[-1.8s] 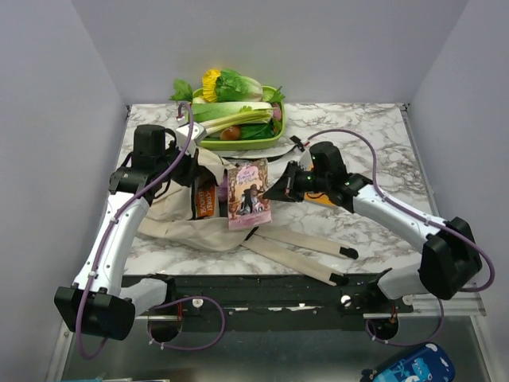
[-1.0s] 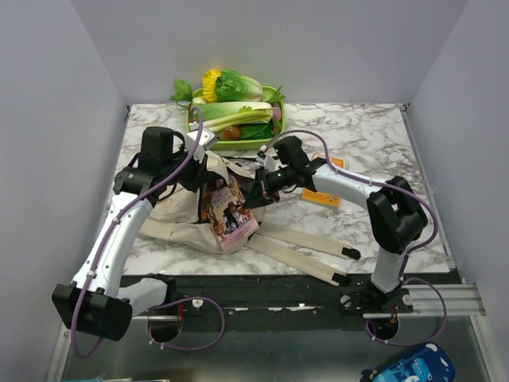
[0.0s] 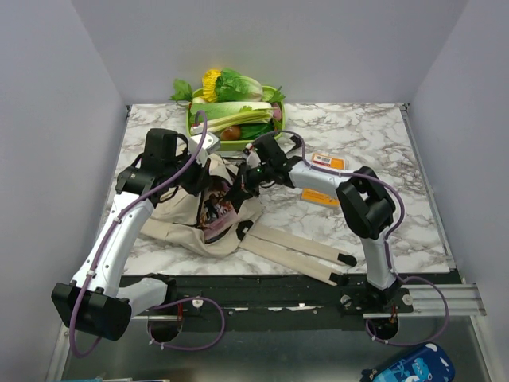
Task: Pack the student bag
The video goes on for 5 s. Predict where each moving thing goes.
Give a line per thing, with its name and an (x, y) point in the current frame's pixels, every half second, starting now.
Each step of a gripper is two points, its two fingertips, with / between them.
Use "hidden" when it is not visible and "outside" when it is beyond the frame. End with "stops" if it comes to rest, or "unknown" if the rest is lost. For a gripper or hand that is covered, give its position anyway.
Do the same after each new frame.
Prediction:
pink illustrated book: (213, 208) (208, 204) (202, 199) stops
orange paperback book: (324, 181) (324, 181) (324, 181) (324, 181) (324, 181) (318, 176) (307, 175) (296, 191) (296, 209) (294, 216) (287, 212)
robot's right gripper: (226, 200)/(226, 200) (217, 182)/(222, 184) (269, 170)/(285, 181) (337, 166)/(354, 182) (335, 184)/(348, 195) (337, 187)/(337, 187) (328, 176)/(328, 176) (311, 170)/(311, 170) (303, 175)/(313, 181) (312, 213)/(334, 223) (286, 214)/(303, 226)

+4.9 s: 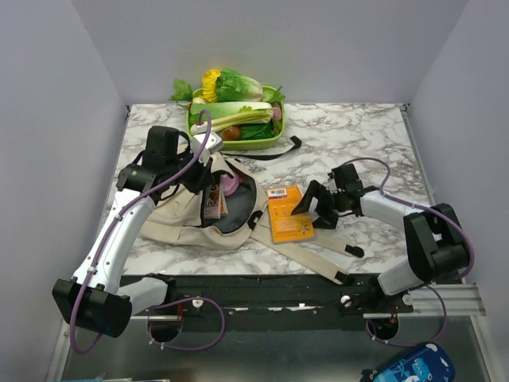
beige backpack: (205, 206) (200, 205) (194, 203) (195, 203) (196, 203) (196, 204) (192, 204) (186, 206) (186, 206) (183, 205) (180, 205)
orange paperback book: (289, 214) (279, 205) (268, 197) (272, 199) (275, 202) (276, 203) (265, 200) (257, 204) (256, 204) (253, 201) (249, 199)
robot's right gripper: (293, 214)/(311, 225) (274, 213)/(286, 222) (281, 213)/(281, 213) (284, 194)/(284, 194) (288, 199)/(302, 204) (287, 209)/(306, 215) (268, 201)/(281, 209) (267, 205)/(276, 215) (268, 200)/(274, 209) (264, 203)/(272, 211) (262, 199)/(269, 205)

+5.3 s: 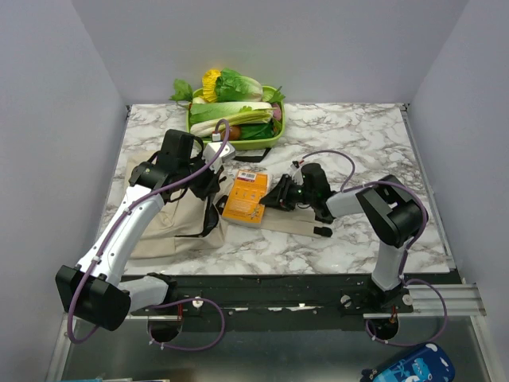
beige backpack: (177, 205) (176, 209) (180, 210) (189, 211) (200, 215) (205, 218) (207, 219) (208, 224) stops
orange paperback book: (246, 198) (244, 198) (248, 200) (236, 208) (227, 207) (223, 207) (222, 210) (220, 219) (220, 223) stops
robot's left gripper: (220, 189)/(220, 189) (221, 190)/(221, 190) (219, 191)/(219, 191) (221, 180)/(221, 180) (233, 204)/(233, 204) (240, 199)/(240, 199) (242, 199)/(242, 199) (234, 209)/(234, 209) (231, 219)/(231, 219) stops
robot's right gripper: (260, 202)/(263, 204) (261, 203)/(261, 203) (269, 199)/(269, 199) (254, 206)/(254, 206) (242, 204)/(242, 204) (216, 195)/(216, 195) (244, 219)/(255, 216) (261, 229)/(264, 216) (236, 238)/(235, 222) (238, 258)/(233, 245) (233, 255)/(228, 243)

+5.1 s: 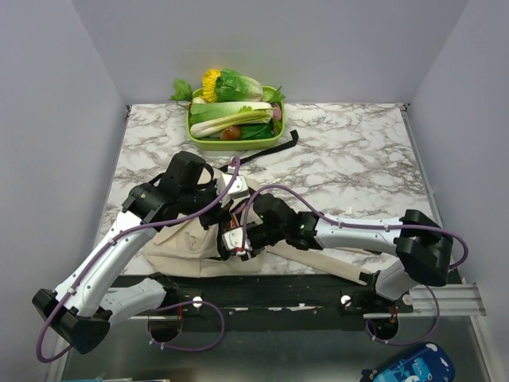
beige backpack: (208, 227) (208, 227) (208, 227) (209, 226) (211, 223) (213, 222) (216, 222) (216, 221) stops
robot's left gripper: (232, 218)/(232, 218) (233, 218)/(233, 219) (233, 218)/(233, 218) (223, 208)/(232, 231) (214, 234)/(217, 251) (220, 243)/(220, 262) (231, 244)/(229, 263) (235, 260)/(235, 261) (234, 250)/(234, 250) (231, 252)/(231, 252) (237, 244)/(237, 244)
robot's right gripper: (232, 255)/(227, 243) (229, 254)/(226, 247) (230, 254)/(230, 254) (242, 254)/(242, 254) (247, 252)/(247, 252) (249, 247)/(249, 247) (252, 244)/(252, 244) (257, 241)/(257, 241) (262, 230)/(262, 230) (278, 212)/(278, 212) (254, 200)/(260, 185)

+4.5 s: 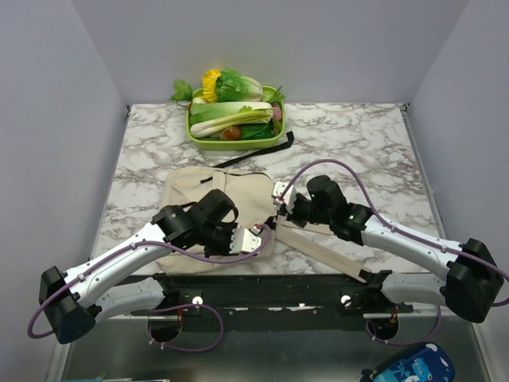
beige backpack: (216, 220) (218, 218) (220, 217) (220, 217) (220, 217) (220, 217) (221, 212) (226, 206) stops
robot's left gripper: (231, 252)/(231, 252) (238, 243)/(238, 243) (240, 239)/(240, 239) (240, 239)/(240, 239) (240, 239)/(240, 239) (240, 239)/(240, 239) (246, 232)/(246, 232) (243, 235)/(243, 235) (269, 218)/(269, 220) (278, 218)/(278, 220) (268, 224)/(268, 224)
robot's right gripper: (278, 212)/(278, 212) (252, 203)/(259, 188) (247, 212)/(256, 200) (244, 236)/(251, 226) (246, 230)/(246, 230) (257, 220)/(257, 220) (269, 206)/(269, 206) (274, 193)/(274, 193) (274, 208)/(274, 208) (276, 207)/(276, 207) (282, 202)/(282, 202)

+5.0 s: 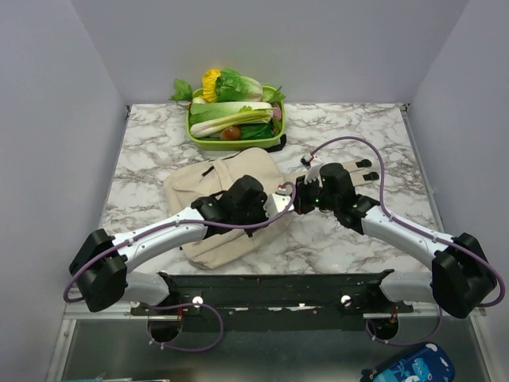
beige backpack: (227, 205) (227, 205) (227, 205) (227, 205) (227, 205) (227, 205) (227, 205) (228, 206) (231, 208) (234, 211) (236, 212)
robot's left gripper: (268, 225)/(268, 225) (274, 225)/(274, 225) (269, 217)/(277, 240) (269, 212)/(278, 235) (274, 218)/(275, 222) (272, 211)/(279, 231) (276, 221)/(278, 225) (278, 225)/(278, 225) (279, 224)/(279, 224) (280, 230)/(280, 230) (283, 231)/(283, 243)
robot's right gripper: (283, 202)/(283, 202) (280, 202)/(280, 202) (280, 203)/(280, 203) (279, 203)/(279, 203) (279, 204)/(279, 204) (277, 203)/(277, 203) (277, 204)/(277, 204) (281, 199)/(281, 199) (283, 194)/(283, 194) (278, 175)/(278, 175) (281, 174)/(297, 168)

